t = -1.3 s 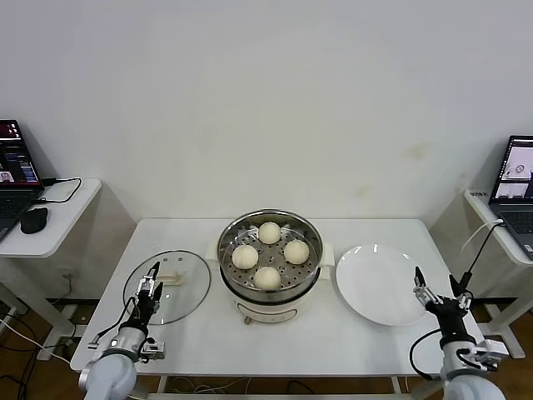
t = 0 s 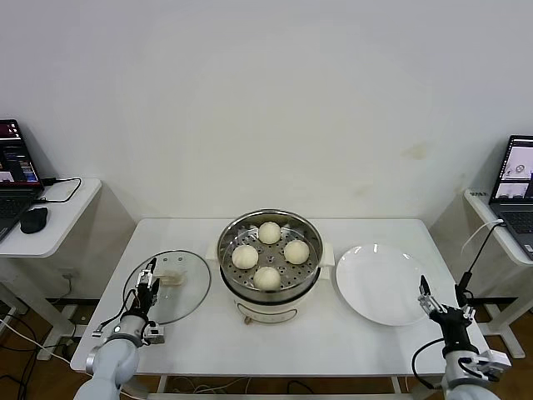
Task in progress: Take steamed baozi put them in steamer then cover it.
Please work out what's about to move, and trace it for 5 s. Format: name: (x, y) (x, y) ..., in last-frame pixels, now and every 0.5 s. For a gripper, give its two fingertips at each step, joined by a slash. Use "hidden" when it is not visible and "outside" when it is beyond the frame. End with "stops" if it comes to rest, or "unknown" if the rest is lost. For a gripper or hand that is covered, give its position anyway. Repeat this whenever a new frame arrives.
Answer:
glass steamer lid with cream handle: (167, 287) (167, 287) (167, 287) (167, 287) (162, 282) (150, 271) (139, 260) (146, 249) (183, 239) (235, 236) (268, 239)
robot's left gripper: (157, 259)/(160, 279) (160, 252)/(164, 272) (158, 250)/(163, 270) (159, 256)/(163, 271) (158, 265)/(159, 268) (154, 260)/(155, 262) (133, 243)/(134, 245) (123, 221)/(124, 223) (162, 212)/(164, 215) (223, 206)/(224, 209) (262, 211)/(263, 213)
robot's right gripper: (459, 289)/(428, 279) (460, 291)/(429, 280) (462, 292)/(430, 282) (463, 295)/(431, 285) (463, 295)/(431, 285) (462, 289)/(430, 279) (462, 284)/(430, 274) (462, 282)/(430, 271) (465, 284)/(433, 274) (470, 289)/(437, 276) (471, 291)/(439, 278)

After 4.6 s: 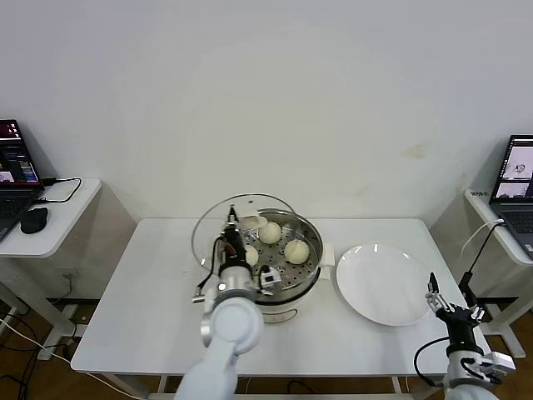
glass steamer lid with cream handle: (246, 236) (273, 240) (273, 244) (271, 247) stops
robot's left gripper: (234, 208)/(235, 210) (266, 212)/(266, 214) (270, 218)/(270, 221) (267, 221)/(267, 223) (267, 221)/(267, 223) (267, 224)/(267, 226) (268, 224)/(269, 228) (266, 218)/(269, 237) (245, 214)/(256, 239) (181, 223)/(214, 242) (160, 291)/(196, 298)
robot's right gripper: (470, 289)/(438, 276) (471, 291)/(439, 278) (477, 293)/(445, 279) (480, 293)/(447, 279) (481, 294)/(448, 280) (482, 294)/(449, 280) (482, 295)/(450, 281) (482, 295)/(450, 281) (474, 293)/(442, 281) (433, 289)/(400, 284) (408, 305)/(376, 306)

